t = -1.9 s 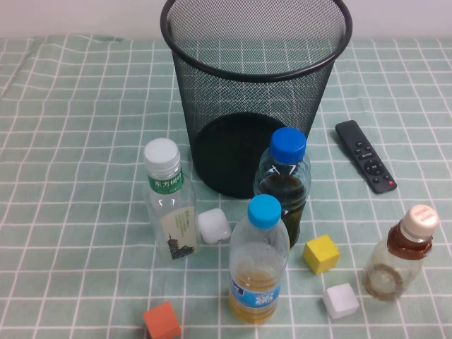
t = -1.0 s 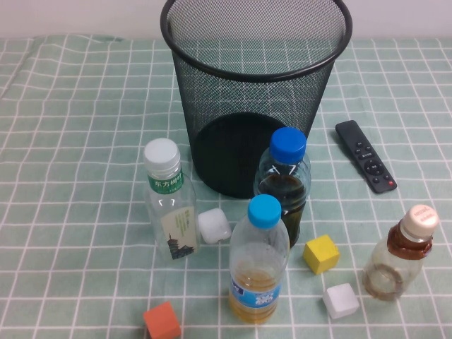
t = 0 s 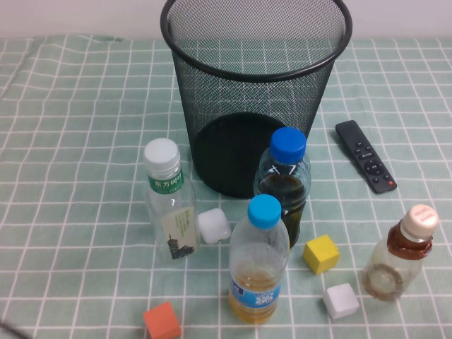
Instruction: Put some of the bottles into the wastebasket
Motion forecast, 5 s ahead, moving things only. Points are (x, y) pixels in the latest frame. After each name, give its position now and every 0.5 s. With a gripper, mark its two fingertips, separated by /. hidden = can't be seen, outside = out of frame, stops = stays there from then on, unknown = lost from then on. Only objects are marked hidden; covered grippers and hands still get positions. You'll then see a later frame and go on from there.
clear bottle with white cap and green label: (170, 202) (170, 202) (170, 202) (170, 202) (170, 202) (150, 177) (89, 11) (260, 11) (254, 45) (249, 79) (244, 113)
robot's left gripper: outside (40, 163)/(40, 163) (117, 161)/(127, 174) (129, 128)/(158, 166) (163, 116)/(189, 151) (155, 121)/(170, 136) outside outside (280, 30)/(296, 41) outside outside
robot's right gripper: outside outside outside outside outside outside outside outside outside outside (438, 158)/(438, 158)

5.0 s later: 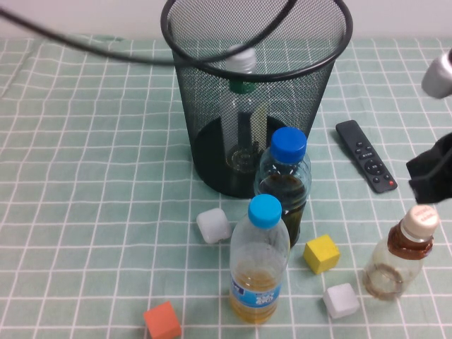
clear bottle with white cap and green label: (244, 113) (246, 114) (249, 116) (247, 116) (246, 117) (243, 117) (246, 117) (254, 111) (262, 104) (253, 116) (251, 119)
small clear bottle with brown neck label: (399, 255) (399, 255) (399, 255) (417, 238) (451, 160) hidden (210, 32) (223, 84) (236, 136) (232, 149) (230, 150)
robot's left gripper: outside (148, 64)/(148, 64) (138, 54)/(139, 54) (138, 60)/(139, 60) (53, 110)/(53, 110) (45, 203)/(45, 203) (53, 217)/(53, 217) (16, 233)/(17, 233) (14, 301)/(14, 301) (38, 315)/(38, 315) (45, 325)/(45, 325)
robot's right gripper: (438, 158)/(438, 158) outside (403, 189)/outside (375, 203)/(408, 197) outside outside outside outside outside outside outside

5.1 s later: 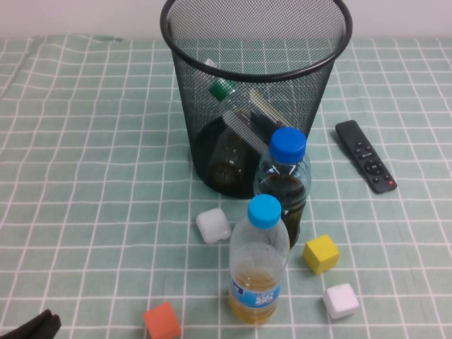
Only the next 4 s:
robot's left gripper: (45, 325)/(45, 325) (45, 325)/(45, 326) (45, 325)/(45, 326) (45, 325)/(45, 326) (45, 325)/(45, 326) (36, 316)/(36, 316) outside stops

